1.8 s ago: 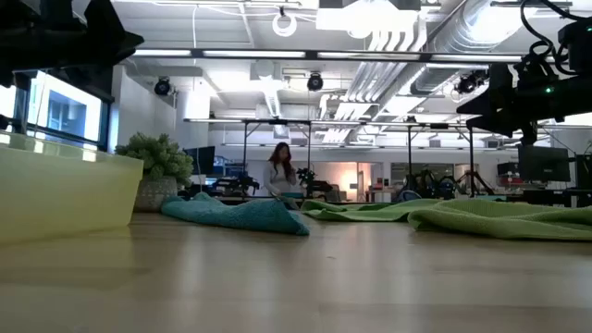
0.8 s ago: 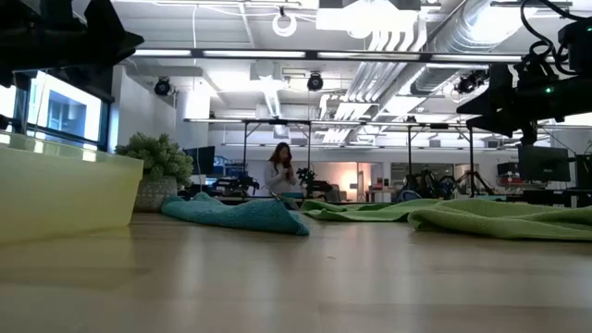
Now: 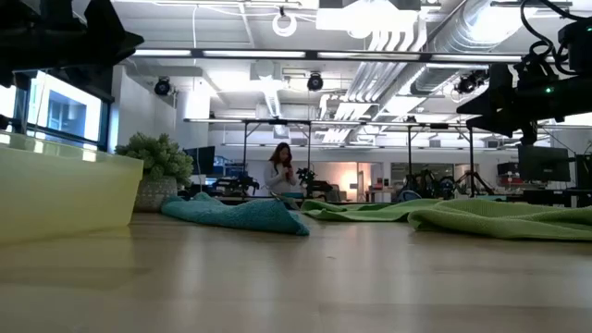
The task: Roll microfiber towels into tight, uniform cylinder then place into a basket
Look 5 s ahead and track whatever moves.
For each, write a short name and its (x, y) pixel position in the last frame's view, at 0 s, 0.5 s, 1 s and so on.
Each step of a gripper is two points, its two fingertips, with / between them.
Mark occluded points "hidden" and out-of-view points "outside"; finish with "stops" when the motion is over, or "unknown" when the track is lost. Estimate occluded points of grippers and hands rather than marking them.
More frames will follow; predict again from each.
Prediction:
robot's left gripper: (138, 47)/(145, 38) (138, 47)/(145, 38) (138, 47)/(145, 38) (138, 47)/(145, 38) (138, 47)/(145, 38) (141, 44)/(146, 33) (147, 15)/(147, 3) (185, 25)/(188, 19) (238, 59)/(238, 56) (261, 94)/(257, 91) (251, 162)/(243, 162)

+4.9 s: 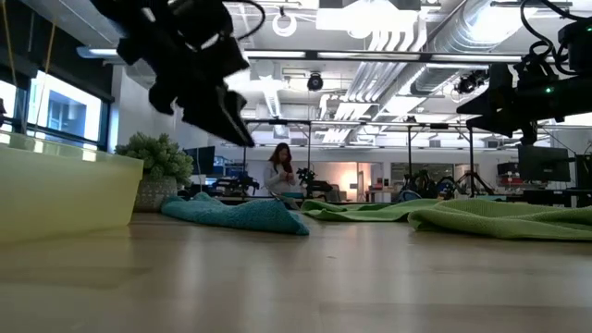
teal microfiber towel: (237, 215) (245, 216) (263, 217) (321, 221) (361, 224) (388, 225) (388, 225) (388, 225) (387, 225) (379, 226) (374, 227)
robot's left gripper: (252, 149)/(244, 148) (235, 206)/(233, 208) (254, 217)/(251, 220) (292, 221)/(291, 224) (353, 213)/(357, 215) (342, 159)/(345, 160) (323, 182)/(330, 182) (306, 217)/(314, 220) (301, 220)/(308, 223) (298, 223)/(303, 227) (298, 223)/(302, 227)
robot's right gripper: (458, 111)/(466, 123) (458, 111)/(466, 123) (457, 115)/(466, 120) (457, 110)/(465, 122) (457, 107)/(465, 121) (457, 53)/(454, 70) (468, 20)/(464, 38) (448, 0)/(447, 17) (390, 55)/(389, 74) (386, 154)/(395, 163) (395, 212)/(409, 215)

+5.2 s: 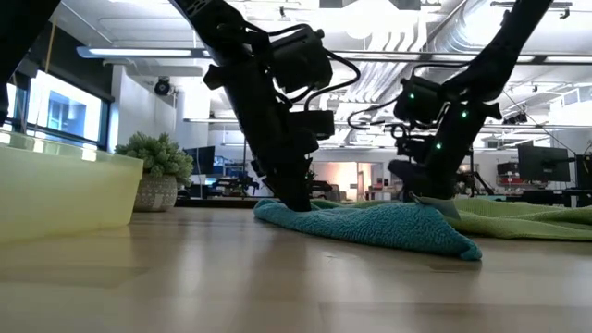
teal microfiber towel: (374, 227) (374, 227) (374, 227) (372, 227) (371, 227) (371, 227) (371, 227) (370, 224) (368, 220) (364, 216) (360, 212)
green microfiber towel: (381, 209) (420, 205) stops
light green waffle towel: (507, 220) (507, 220) (507, 220) (511, 220) (514, 217) (517, 213) stops
robot's left gripper: (298, 223)/(302, 227) (298, 223)/(302, 227) (302, 220)/(306, 224) (304, 219)/(307, 223) (304, 219)/(308, 223) (310, 194)/(314, 197) (285, 162)/(288, 163) (277, 161)/(282, 160) (331, 161)/(340, 161) (341, 204)/(353, 207) (326, 213)/(334, 217)
robot's right gripper: (407, 214)/(421, 214) (449, 213)/(468, 211) (412, 157)/(429, 170) (480, 184)/(502, 197) (490, 219)/(507, 211) (451, 184)/(470, 178) (368, 166)/(383, 179) (374, 224)/(374, 223) (381, 221)/(385, 212) (394, 220)/(398, 211) (391, 218)/(398, 210)

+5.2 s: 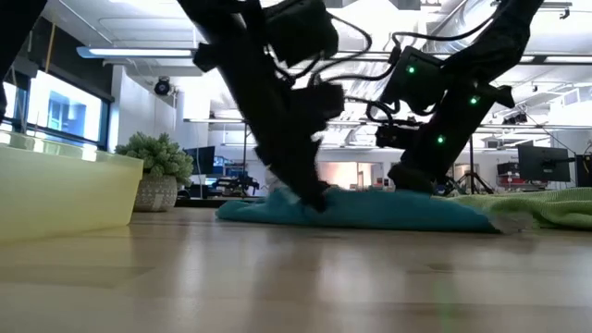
teal microfiber towel: (359, 211) (348, 213) (348, 215) (352, 216) (354, 217) (356, 218) (354, 216) (332, 215) stops
robot's left gripper: (311, 210)/(316, 213) (281, 210)/(283, 214) (325, 145)/(335, 150) (319, 212)/(328, 216) (318, 213)/(322, 209) (297, 174)/(303, 178) (254, 215)/(259, 218) (273, 217)/(279, 207) (257, 200)/(243, 203) (231, 214)/(203, 223) (227, 226)/(209, 234)
robot's right gripper: (391, 217)/(399, 210) (391, 216)/(401, 209) (388, 216)/(399, 210) (388, 215)/(399, 210) (388, 212)/(399, 207) (370, 185)/(380, 192) (386, 219)/(394, 216) (346, 188)/(353, 184) (390, 175)/(383, 179) (413, 186)/(398, 183) (412, 185)/(397, 182)

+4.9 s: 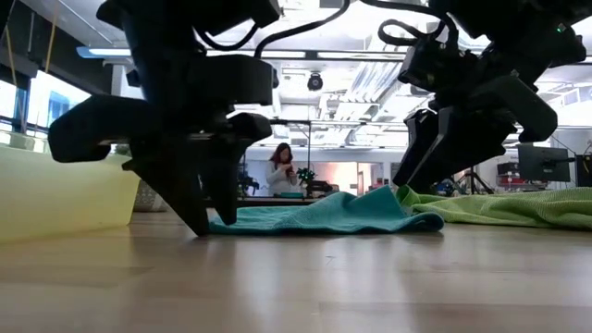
teal microfiber towel: (328, 216) (331, 216) (328, 213) (319, 197) (312, 188) (319, 178) (316, 180) (315, 178) (318, 157) (312, 120) (306, 118)
robot's left gripper: (229, 225)/(208, 235) (239, 222)/(238, 222) (249, 182)/(249, 182) (271, 145)/(271, 145) (271, 120)/(271, 120) (258, 113)/(258, 113) (250, 115)/(250, 115) (250, 115)/(250, 115) (243, 67)/(243, 67) (239, 22)/(239, 22) (233, 23)/(233, 23)
robot's right gripper: (412, 185)/(398, 182) (408, 181)/(394, 179) (405, 168)/(388, 172) (407, 217)/(389, 202) (401, 221)/(390, 200) (390, 196)/(388, 174) (418, 225)/(416, 209) (428, 220)/(427, 220) (401, 128)/(401, 128) (379, 37)/(379, 37) (374, 15)/(374, 15)

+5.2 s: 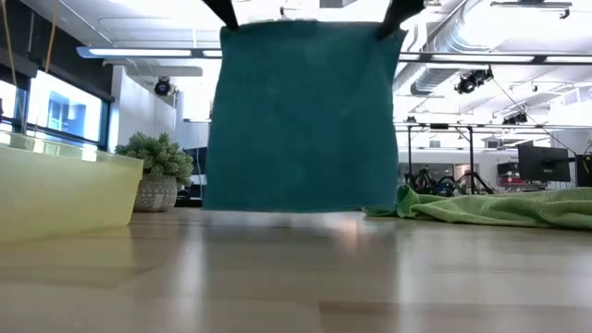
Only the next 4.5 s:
teal microfiber towel: (303, 117) (307, 117) (300, 116) (304, 136) (306, 157) (290, 164) (282, 199) (279, 203) (277, 207) (275, 211)
robot's left gripper: (235, 29)/(235, 29) (235, 37)/(235, 37) (235, 42)/(235, 42) (226, 57)/(226, 57) (181, 58)/(181, 58) (151, 88)/(151, 88) (180, 144)/(180, 144) (175, 171)/(175, 171) (177, 176)/(177, 176) (175, 184)/(175, 184)
robot's right gripper: (379, 41)/(379, 41) (373, 57)/(373, 57) (355, 47)/(355, 47) (384, 84)/(384, 84) (448, 130)/(448, 130) (429, 134)/(429, 134) (393, 188)/(393, 188) (375, 186)/(375, 186) (360, 182)/(360, 182) (353, 191)/(353, 191)

